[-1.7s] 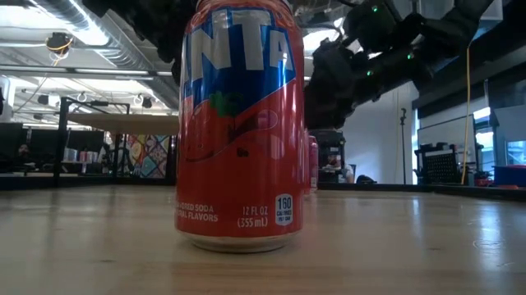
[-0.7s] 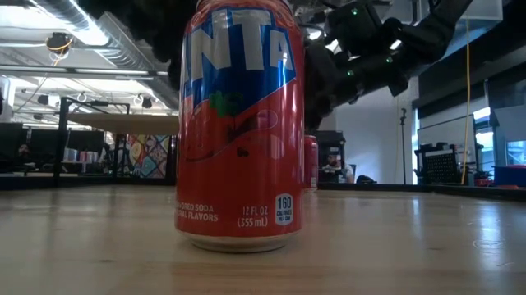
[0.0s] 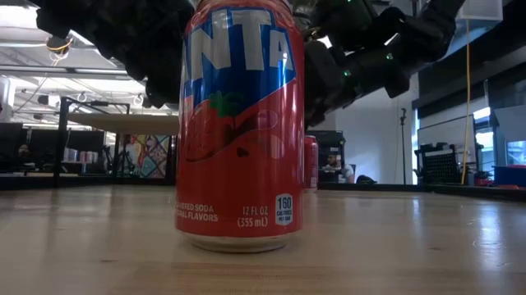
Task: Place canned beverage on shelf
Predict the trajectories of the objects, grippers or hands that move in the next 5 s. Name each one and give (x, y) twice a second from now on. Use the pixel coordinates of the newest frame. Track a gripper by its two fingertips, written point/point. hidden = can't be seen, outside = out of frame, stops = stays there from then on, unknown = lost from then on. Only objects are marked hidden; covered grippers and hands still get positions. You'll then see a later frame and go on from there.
robot's left gripper: (215, 105)/(215, 86) (221, 120)/(223, 102) (232, 112)/(237, 92) (234, 108)/(232, 70) (241, 143)/(238, 128) (259, 147)/(262, 132) (242, 59)/(249, 34) (194, 14)/outside (196, 61)/(211, 53) (205, 88)/(220, 80) (209, 95)/(224, 88)
robot's right gripper: (242, 119)/(243, 134) (243, 116)/(244, 134) (244, 119)/(245, 135) (244, 120)/(246, 137) (256, 117)/(255, 134) (259, 121)/(257, 138) (305, 11)/(296, 47) (312, 3)/(310, 32) (311, 23)/(313, 47) (311, 27)/(314, 49) (314, 34)/(317, 55)

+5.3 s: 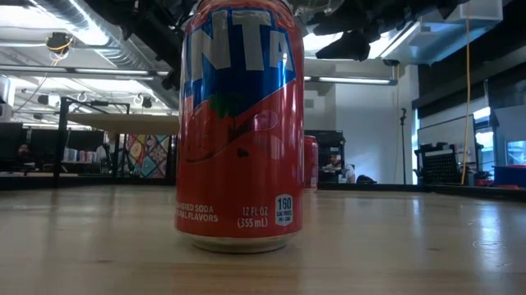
robot's left gripper: (212, 95)/(227, 86) (205, 80)/(225, 68) (187, 37)/(198, 7) (159, 20)/outside (159, 20)/outside (189, 101)/(181, 74) (197, 141)/(197, 100) (182, 117)/(167, 37) (243, 48)/outside (256, 74)/outside (256, 98)/(274, 35)
robot's right gripper: (314, 34)/(317, 56) (314, 34)/(317, 56) (315, 25)/(315, 52) outside/(316, 40) outside/(334, 58) (398, 44)/(360, 118) (323, 57)/(307, 133) (330, 93)/(317, 150) (353, 65)/(329, 135) (357, 76)/(333, 141) (361, 85)/(336, 146)

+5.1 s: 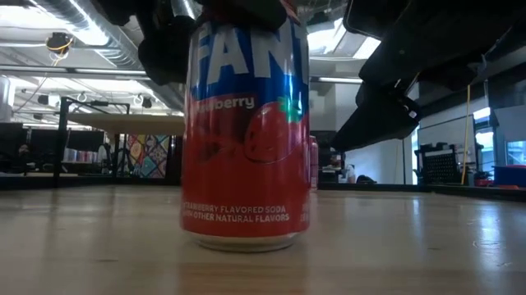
strawberry Fanta can: (246, 124) (214, 27) (193, 37) (198, 65) (209, 86) stops
robot's left gripper: (258, 97)/(276, 40) outside (198, 29)/(204, 13) (204, 55)/(206, 41) (213, 76)/(216, 64) (214, 80)/(217, 67) (217, 61)/(222, 45) (206, 23)/(207, 1) (185, 24)/outside (188, 27)/outside (187, 32)/(194, 3)
robot's right gripper: (361, 85)/(336, 146) outside/(330, 67) (303, 23)/(308, 69) (292, 55)/(306, 89) (296, 69)/(311, 99) (296, 69)/(311, 99) (296, 69)/(311, 98) (295, 67)/(310, 97) (302, 63)/(318, 88) (318, 88)/(331, 99) (307, 115)/(317, 123)

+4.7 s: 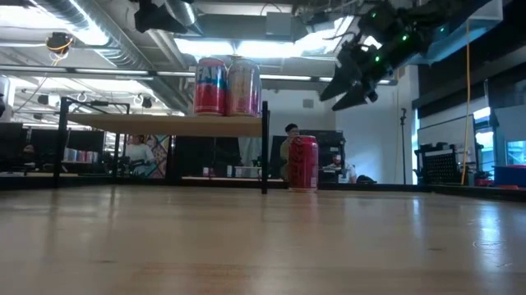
red Coca-Cola can: (303, 164) (303, 164) (302, 153) (302, 143) (294, 134) (253, 148) (245, 152) (245, 152) (245, 152) (245, 152) (246, 133)
robot's left gripper: (187, 31)/(192, 3) (188, 30)/(196, 1) (189, 29)/outside (190, 28)/outside (187, 27)/outside (187, 23)/outside (188, 24)/outside (215, 43)/(209, 12) (246, 94)/(246, 73) (252, 121)/(252, 103) (251, 131)/(254, 117)
robot's right gripper: (320, 98)/(332, 107) (301, 126)/(312, 132) (295, 143)/(307, 148) (300, 140)/(308, 146) (289, 103)/(291, 117) (249, 117)/(254, 129) (235, 112)/(242, 128) (294, 26)/(292, 60) (351, 30)/(345, 60) (356, 34)/(349, 63) (355, 35)/(348, 63)

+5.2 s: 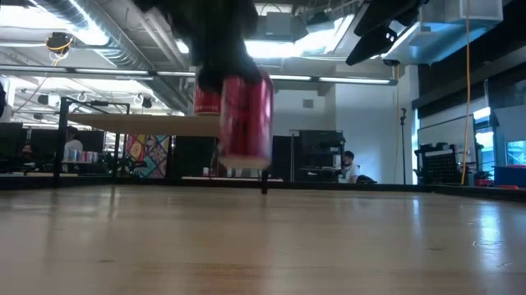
red Coca-Cola can: (247, 120) (200, 20) (166, 63) (174, 75) (181, 88) (184, 93) stops
robot's left gripper: (250, 102)/(256, 83) (197, 12)/outside (163, 53)/(180, 44) (173, 73)/(187, 67) (183, 85)/(196, 77) (183, 85)/(198, 75) (176, 56)/(190, 45) (153, 33)/(166, 11) (110, 34)/(124, 8) (31, 43)/(45, 16) outside
robot's right gripper: (355, 36)/(348, 63) (351, 40)/(343, 61) (339, 35)/(336, 56) (338, 33)/(338, 57) (336, 31)/(339, 58) (336, 31)/(339, 58) (336, 31)/(339, 58) (336, 32)/(338, 58) (338, 35)/(336, 56) stops

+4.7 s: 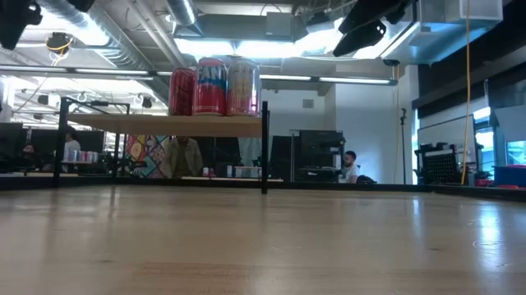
red soda can: hidden hidden hidden hidden (16, 44) (111, 15) (198, 2) (226, 1) (239, 2) (242, 2) (237, 3)
robot's left gripper: (4, 47)/(13, 21) outside outside outside outside outside outside outside outside outside outside
robot's right gripper: (340, 33)/(335, 55) (339, 32)/(335, 54) (338, 33)/(334, 56) (336, 37)/(333, 59) (334, 36)/(332, 58) (317, 17)/(316, 35) outside/(288, 0) outside outside outside outside

